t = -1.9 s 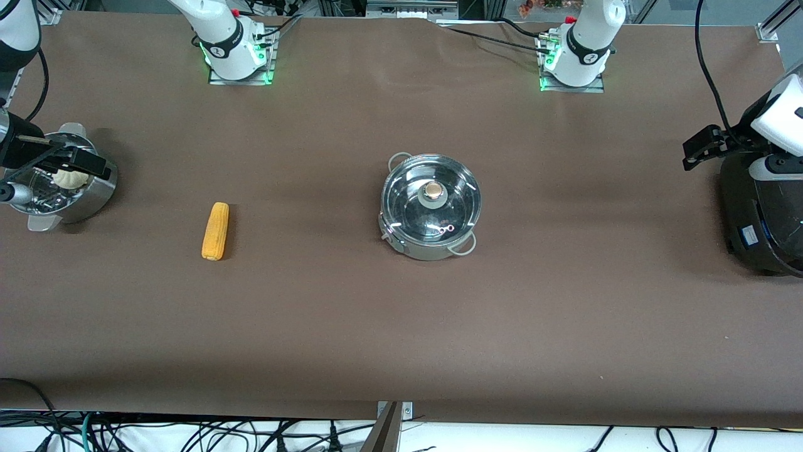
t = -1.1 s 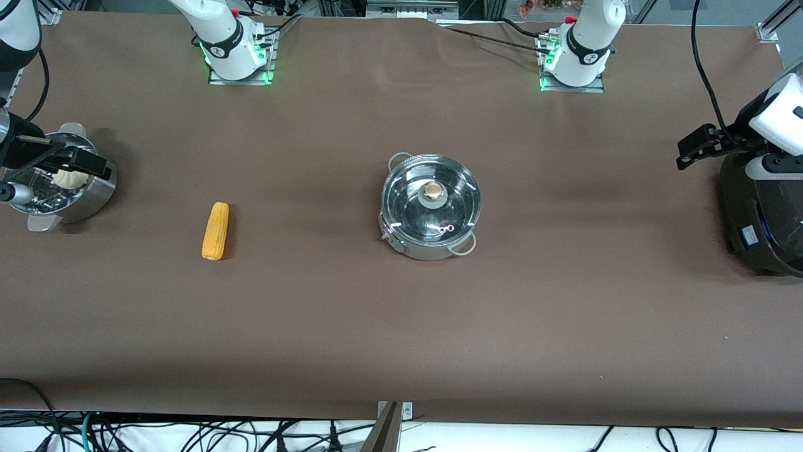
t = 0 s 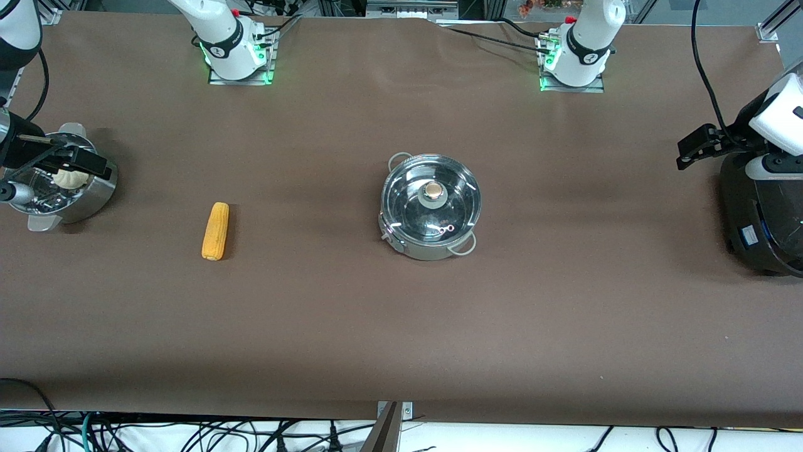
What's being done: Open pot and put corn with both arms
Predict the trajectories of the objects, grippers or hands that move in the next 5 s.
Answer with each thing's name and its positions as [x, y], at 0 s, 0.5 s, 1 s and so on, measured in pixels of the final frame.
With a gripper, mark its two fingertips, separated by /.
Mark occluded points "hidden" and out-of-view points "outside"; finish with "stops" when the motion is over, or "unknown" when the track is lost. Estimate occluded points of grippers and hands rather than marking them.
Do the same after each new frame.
robot's left gripper: [680, 165]/[733, 165] [656, 160]/[707, 163] [574, 156]/[619, 168] [505, 176]/[548, 188] [440, 178]/[480, 189] [424, 188]/[461, 197] [417, 185]/[453, 195] [415, 187]/[450, 196] [418, 191]/[446, 198] [421, 192]/[440, 197] [413, 188]/[432, 191]
robot's right gripper: [59, 169]/[107, 175] [60, 172]/[108, 178] [82, 198]/[127, 203] [126, 225]/[166, 228] [169, 242]/[204, 246] [185, 250]/[217, 255] [192, 248]/[224, 253] [198, 245]/[229, 247] [200, 243]/[231, 244] [204, 243]/[230, 243] [211, 244]/[223, 244]

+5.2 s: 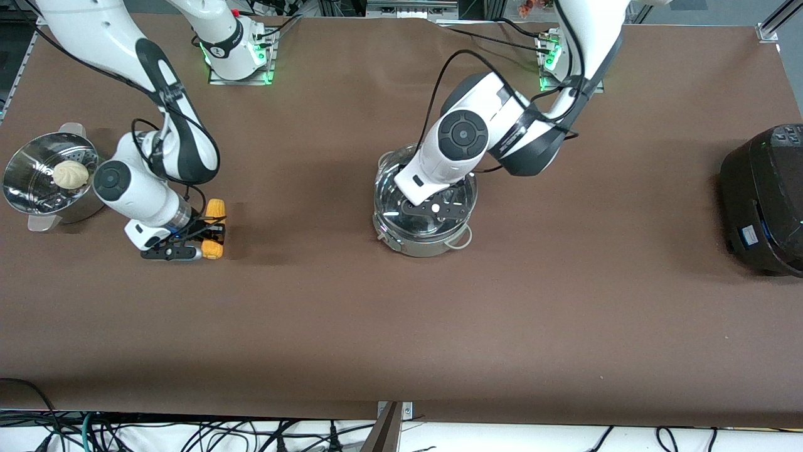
yellow corn cob: [215, 229] [195, 204] [209, 178] [292, 161] [356, 157] [397, 168] [415, 177] [424, 186] [426, 197] [423, 207] [422, 210]
glass lid with knob: [427, 191] [495, 183] [608, 195] [655, 191] [655, 181] [649, 179] [638, 182] [628, 193] [616, 203] stops
robot's left gripper: [414, 182]/[434, 184] [488, 174]/[511, 174] [609, 190]/[632, 194] [652, 190]/[675, 193] [655, 180]/[674, 181] [650, 177]/[667, 179] [641, 178]/[656, 179] [630, 190]/[646, 193] [617, 197]/[632, 202] [615, 194]/[644, 203] [649, 187]/[686, 197]
robot's right gripper: [207, 242]/[220, 241] [189, 219]/[201, 219] [203, 194]/[216, 195] [283, 178]/[296, 179] [347, 170]/[360, 174] [389, 181]/[402, 184] [410, 188]/[424, 190] [419, 195]/[432, 196] [419, 203]/[432, 203] [415, 218]/[428, 218] [408, 219]/[431, 220]

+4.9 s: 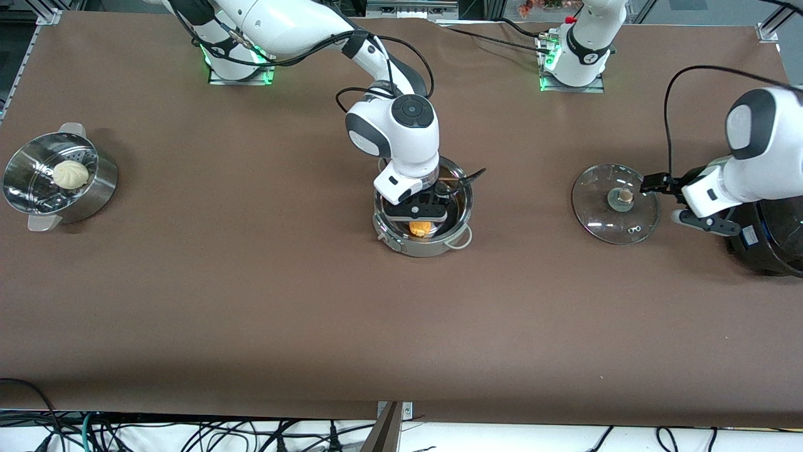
robot's left gripper: [643, 189]/[678, 199] [650, 179]/[694, 188] [666, 169]/[717, 178] [678, 177]/[729, 179] [671, 171]/[720, 170] stops
robot's right gripper: [410, 219]/[429, 220] [408, 219]/[432, 220] [399, 211]/[427, 213] [349, 202]/[384, 203] [277, 221]/[321, 226] [148, 240]/[196, 247] [75, 225]/[123, 231] [56, 182]/[104, 189] [43, 177]/[94, 184] [33, 153]/[84, 158] [46, 164]/[98, 166]

